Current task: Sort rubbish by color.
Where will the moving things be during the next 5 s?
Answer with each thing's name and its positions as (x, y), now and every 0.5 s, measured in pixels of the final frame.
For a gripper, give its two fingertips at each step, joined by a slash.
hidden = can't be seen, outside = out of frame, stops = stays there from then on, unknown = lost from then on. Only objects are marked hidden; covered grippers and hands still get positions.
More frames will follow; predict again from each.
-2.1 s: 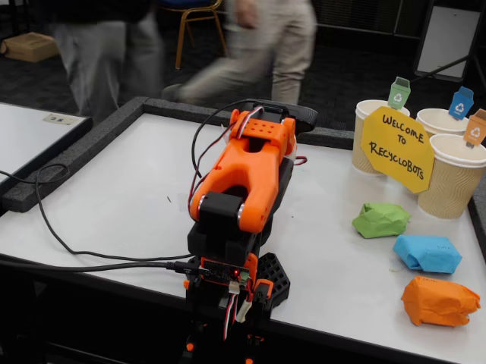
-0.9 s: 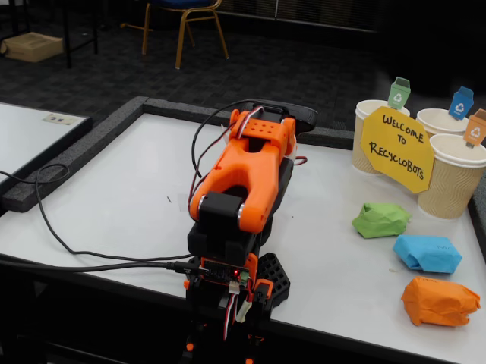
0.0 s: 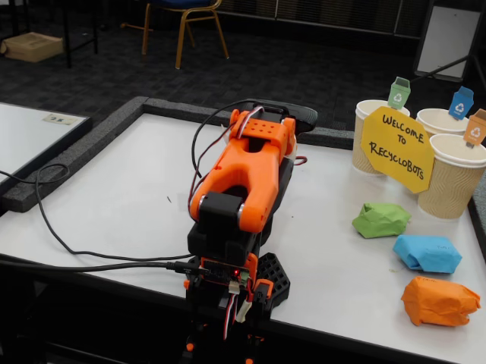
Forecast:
gripper: (274, 202)/(274, 202) (274, 202)/(274, 202) (274, 202)/(274, 202) (273, 202)/(273, 202) (273, 202)/(273, 202) (273, 202)/(273, 202) (284, 167)/(285, 162) (323, 116)/(325, 111) (368, 120)/(372, 114) (372, 124)/(376, 118) (374, 109)/(378, 104)

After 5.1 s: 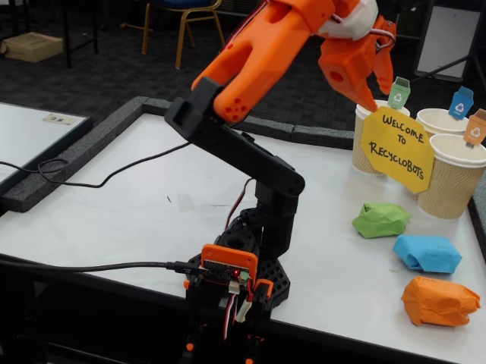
green crumpled paper: (381, 220) (381, 220) (381, 220) (381, 220) (381, 220) (381, 220) (381, 220) (381, 220) (383, 223) (396, 190) (411, 139)
gripper: (378, 111)/(382, 106) (400, 119)/(401, 119) (420, 142)/(421, 141) (414, 159)/(416, 158) (409, 188)/(415, 183) (388, 208)/(393, 203) (386, 221)/(386, 215) (383, 225)/(379, 215) (388, 234)/(386, 231) (388, 214)/(387, 211) (415, 143)/(417, 140)

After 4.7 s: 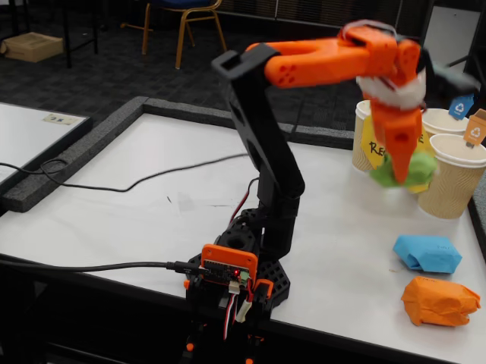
green crumpled paper: (404, 168) (415, 119) (412, 83) (394, 91) (390, 93) (398, 77) (406, 61) (399, 72) (385, 83) (378, 96) (378, 96)
gripper: (402, 182)/(402, 179) (416, 123)/(419, 119) (399, 96)/(402, 92) (396, 103)/(396, 99) (390, 105)/(388, 102) (406, 69)/(404, 66) (412, 69)/(410, 67) (403, 78)/(401, 76) (395, 83)/(393, 81) (400, 84)/(387, 74) (415, 87)/(415, 87)

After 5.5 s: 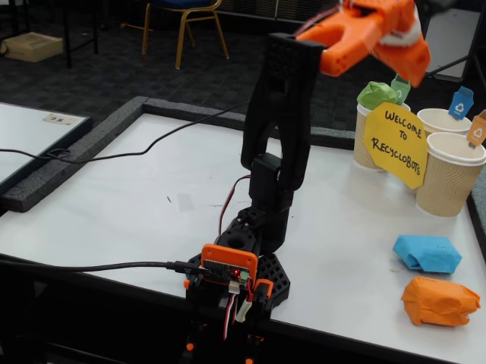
gripper: (418, 82)/(418, 82) (389, 39)/(389, 39) (371, 54)/(371, 53) (382, 60)/(382, 59) (386, 58)/(386, 58) (376, 55)/(376, 55) (382, 56)/(382, 55) (406, 120)/(406, 120) (431, 190)/(431, 190) (434, 226)/(434, 226) (434, 248)/(434, 248)

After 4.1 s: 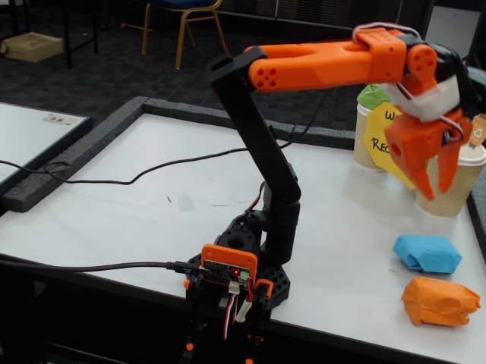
blue crumpled paper: (428, 253) (428, 253) (428, 253) (428, 253) (428, 253) (428, 253) (428, 254) (434, 253) (447, 223) (431, 165) (426, 88)
gripper: (433, 199)/(433, 199) (432, 232)/(432, 232) (433, 252)/(433, 252) (437, 244)/(437, 244) (449, 236)/(440, 227) (447, 243)/(435, 230) (423, 265)/(414, 251) (427, 265)/(423, 259) (437, 234)/(434, 228) (419, 179)/(417, 173) (408, 107)/(408, 100)

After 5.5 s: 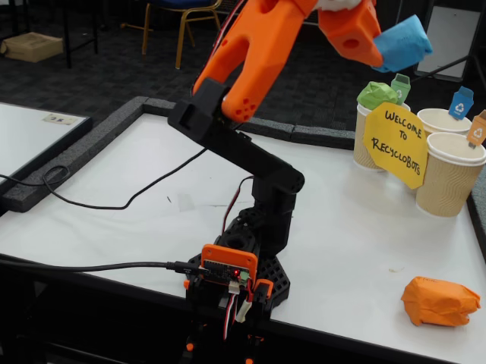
blue crumpled paper: (401, 45) (390, 30) (415, 17) (448, 53) (454, 63) (459, 79) (459, 97) (446, 117) hidden hidden hidden
gripper: (383, 64)/(382, 56) (373, 49)/(373, 41) (402, 33)/(401, 25) (434, 69)/(434, 62) (450, 77)/(447, 71) (459, 98)/(454, 93) (463, 104)/(453, 96) (456, 113)/(451, 109) (451, 61)/(450, 61) (414, 42)/(414, 41) (399, 78)/(399, 78)

